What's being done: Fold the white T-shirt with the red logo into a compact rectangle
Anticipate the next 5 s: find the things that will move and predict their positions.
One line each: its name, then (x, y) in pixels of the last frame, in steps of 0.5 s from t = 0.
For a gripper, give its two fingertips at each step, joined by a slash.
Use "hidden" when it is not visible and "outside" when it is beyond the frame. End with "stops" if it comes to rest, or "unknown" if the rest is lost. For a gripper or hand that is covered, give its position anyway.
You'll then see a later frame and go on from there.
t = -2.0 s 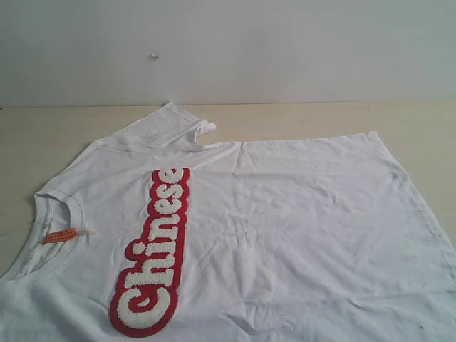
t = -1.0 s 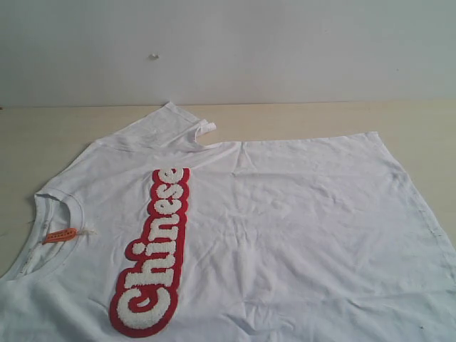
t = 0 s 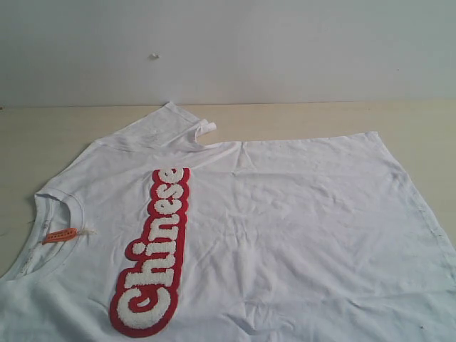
robot's left gripper: outside (75, 194)/(75, 194) (51, 192)/(47, 232) (58, 143)/(59, 211) (56, 145)/(64, 211) (56, 145)/(64, 211) (38, 193)/(32, 256) (36, 211)/(14, 267) (35, 217)/(12, 271) (47, 190)/(29, 246) (50, 216)/(32, 269)
robot's right gripper: outside (450, 88)/(452, 87) (378, 185)/(397, 153) (366, 179)/(373, 134) (360, 203)/(354, 157) (359, 220)/(353, 153) (418, 235)/(407, 173) (411, 248)/(400, 198) (422, 237)/(405, 188) (425, 241)/(406, 192) (423, 241)/(405, 192)

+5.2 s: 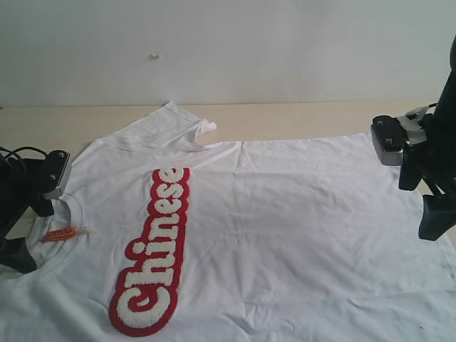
robot's left gripper: (49, 216)/(32, 269) (47, 198)/(30, 253) (51, 202)/(35, 256) (51, 205)/(35, 259) (52, 201)/(37, 255) (52, 204)/(36, 258) (50, 210)/(31, 264) (51, 216)/(32, 270) stops
robot's right gripper: (422, 241)/(404, 192) (430, 233)/(413, 182) (427, 241)/(411, 192) (431, 239)/(413, 190) (432, 247)/(413, 198) (431, 247)/(414, 199) (432, 247)/(415, 199) (431, 248)/(415, 200) (431, 248)/(415, 200) (429, 248)/(415, 201) (429, 243)/(420, 207)

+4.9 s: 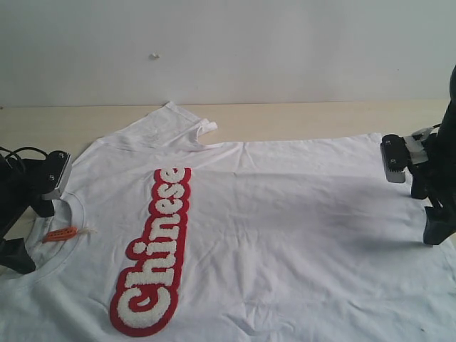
white T-shirt with red logo: (228, 241) (228, 244) (227, 243) (227, 241) (202, 221) (191, 178) (184, 140) (175, 146) (165, 179) (164, 186) (180, 171)
robot's left gripper: (51, 216)/(32, 269) (51, 216)/(32, 269) (41, 244)/(40, 247) (31, 231)/(30, 235) outside outside outside outside outside outside outside
robot's right gripper: (429, 247)/(418, 203) (437, 244)/(435, 242) (435, 242)/(435, 241) (432, 236)/(432, 234) (427, 159)/(427, 158) (443, 100)/(443, 98) outside (455, 27)/outside (416, 111)/(417, 109) (392, 130)/(392, 128) (404, 86)/(405, 84)

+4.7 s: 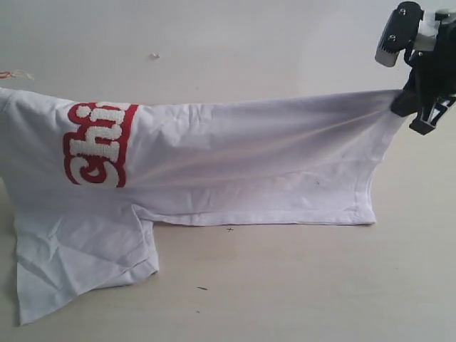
white T-shirt with red logo: (166, 182) (190, 164) (196, 201) (193, 212) (194, 200) (196, 199) (194, 195) (194, 190) (191, 192) (188, 194) (182, 194)
robot's left gripper: outside outside outside outside (41, 119)/(54, 135) (30, 119)/(65, 139) (9, 126)/(50, 133) (4, 133)/(45, 136) (5, 135)/(45, 140) stops
robot's right gripper: (397, 111)/(398, 110) (417, 81)/(418, 80) outside (402, 147)/(403, 145) (380, 124)/(387, 112) (364, 121)/(399, 98) (361, 104)/(398, 93) (375, 118)/(409, 115) (391, 81)/(421, 87) (377, 91)/(399, 99) (368, 144)/(368, 144)

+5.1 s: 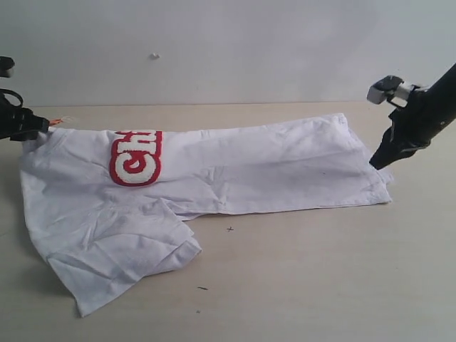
white T-shirt with red logo: (181, 194) (182, 194) (184, 192) (186, 193) (188, 195) (189, 197) (187, 206) (179, 223) (174, 229) (175, 229) (178, 228)
robot's left gripper: (9, 131)/(39, 135) (3, 131)/(44, 137) (1, 104)/(44, 108) outside/(39, 88) (53, 125)/(76, 137) (130, 221)/(130, 221) (108, 257)/(108, 258) (93, 297)/(93, 297) (106, 203)/(106, 203) (66, 185)/(67, 185) (66, 168)/(67, 168)
robot's right gripper: (373, 165)/(373, 165) (378, 176)/(378, 176) (379, 176)/(379, 176) (380, 177)/(380, 177) (381, 178)/(381, 178) (382, 180)/(382, 180) (388, 194)/(388, 194) (389, 199)/(389, 199) (386, 181)/(386, 181) (353, 196)/(353, 196) (375, 221)/(375, 221)

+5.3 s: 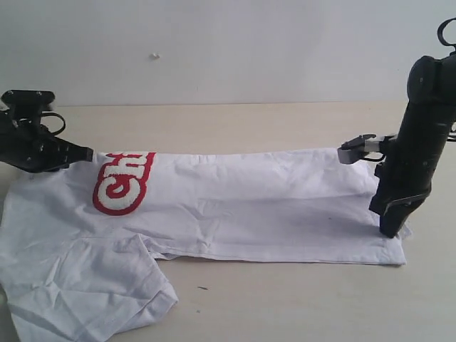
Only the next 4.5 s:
robot's left gripper: (70, 164)/(71, 164) (87, 158)/(88, 159) (126, 190)/(127, 190) (102, 160)/(102, 160) (73, 183)/(73, 183) (70, 170)/(71, 170) (98, 229)/(98, 229) (86, 270)/(86, 270) (87, 246)/(88, 247) (111, 252)/(111, 252)
robot's right gripper: (383, 234)/(383, 233) (359, 184)/(359, 183) (324, 187)/(324, 187) (331, 191)/(331, 191) (334, 192)/(334, 192) (326, 153)/(326, 153) (343, 195)/(343, 195) (342, 195)/(342, 195) (345, 191)/(346, 191) (366, 175)/(367, 175)

